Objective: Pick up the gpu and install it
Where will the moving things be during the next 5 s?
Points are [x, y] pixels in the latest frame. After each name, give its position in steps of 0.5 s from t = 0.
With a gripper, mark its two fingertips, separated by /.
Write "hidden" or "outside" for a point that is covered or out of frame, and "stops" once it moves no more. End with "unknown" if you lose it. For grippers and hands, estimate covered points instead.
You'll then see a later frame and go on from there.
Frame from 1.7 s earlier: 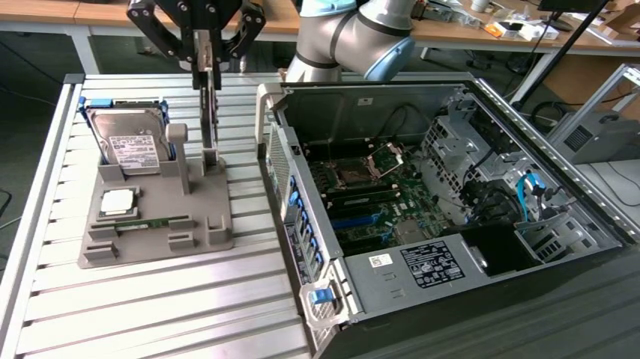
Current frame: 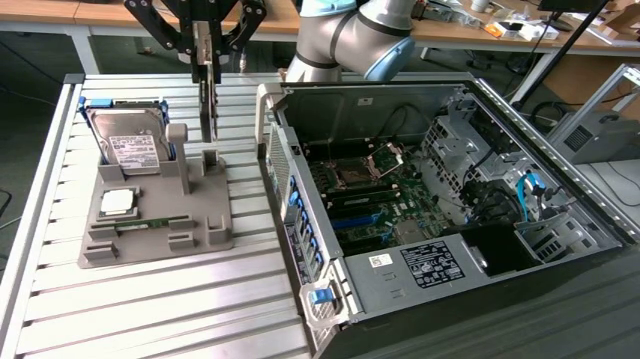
graphics card: [207, 84] [210, 84] [212, 84] [215, 84] [217, 85] [219, 85] [222, 85] [225, 85] [228, 85] [231, 85] [233, 85]
gripper: [215, 77]/[200, 77] [215, 78]/[200, 78] [217, 79]/[201, 78] [220, 79]/[204, 79] [224, 79]/[208, 79] [226, 79]/[211, 79] [229, 79]/[214, 79] [232, 79]/[217, 79] [234, 79]/[219, 79] stops

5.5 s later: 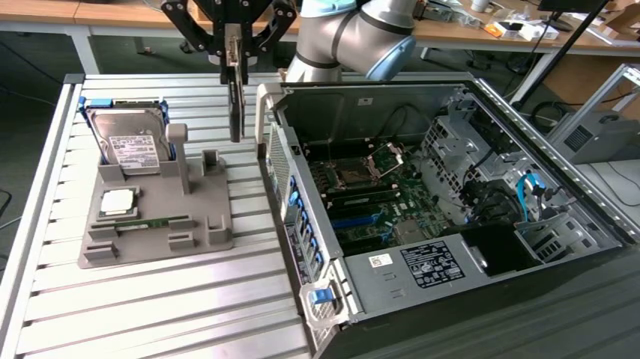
graphics card: [235, 85] [237, 85] [243, 85] [252, 85] [261, 85] [264, 85] [267, 85] [270, 86] [272, 86] [276, 86] [279, 86]
gripper: [241, 79]/[226, 78] [244, 79]/[229, 78] [246, 79]/[232, 78] [255, 78]/[241, 78] [264, 78]/[250, 78] [268, 78]/[254, 78] [270, 78]/[256, 78] [272, 78]/[258, 78] [275, 78]/[261, 78] [278, 78]/[264, 78] [281, 78]/[267, 78]

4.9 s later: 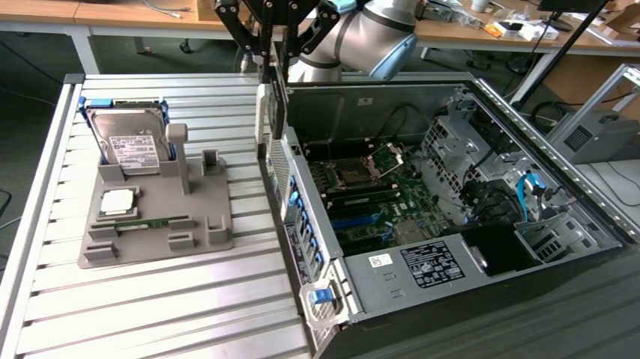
graphics card: [278, 86] [281, 87] [284, 87] [287, 88] [290, 89] [292, 89] [295, 89] [297, 90] [300, 90] stops
gripper: [280, 78]/[266, 78] [283, 78]/[270, 78] [286, 78]/[272, 78] [289, 78]/[275, 78] [292, 78]/[279, 78] [295, 78]/[281, 78] [297, 78]/[284, 78] [299, 78]/[286, 78] [302, 78]/[289, 78] stops

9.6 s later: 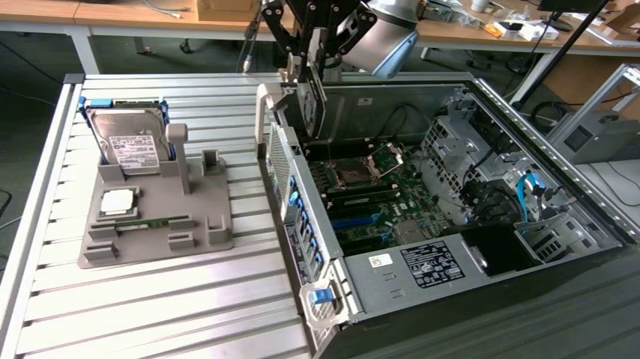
graphics card: [313, 90] [314, 90] [314, 91] [315, 92] [317, 93] [320, 94] [322, 95] [323, 95] stops
gripper: [315, 78]/[302, 78] [315, 78]/[302, 78] [316, 79]/[303, 79] [316, 81]/[304, 80] [319, 82]/[306, 81] [321, 83]/[308, 83] [322, 84]/[310, 84] [324, 85]/[311, 84] stops

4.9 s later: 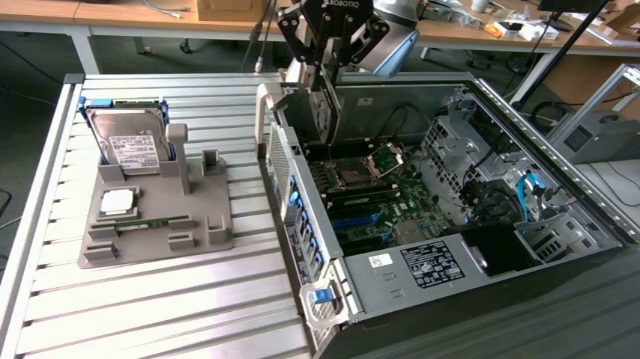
graphics card: [327, 97] [328, 97] [329, 98] [330, 98] [331, 99] [333, 99] [335, 100] [337, 100] stops
gripper: [327, 86]/[315, 86] [328, 87]/[315, 87] [329, 87]/[317, 87] [330, 88]/[318, 88] [332, 88]/[319, 88] [333, 89]/[321, 89] [335, 90]/[323, 90] [337, 90]/[324, 90] stops

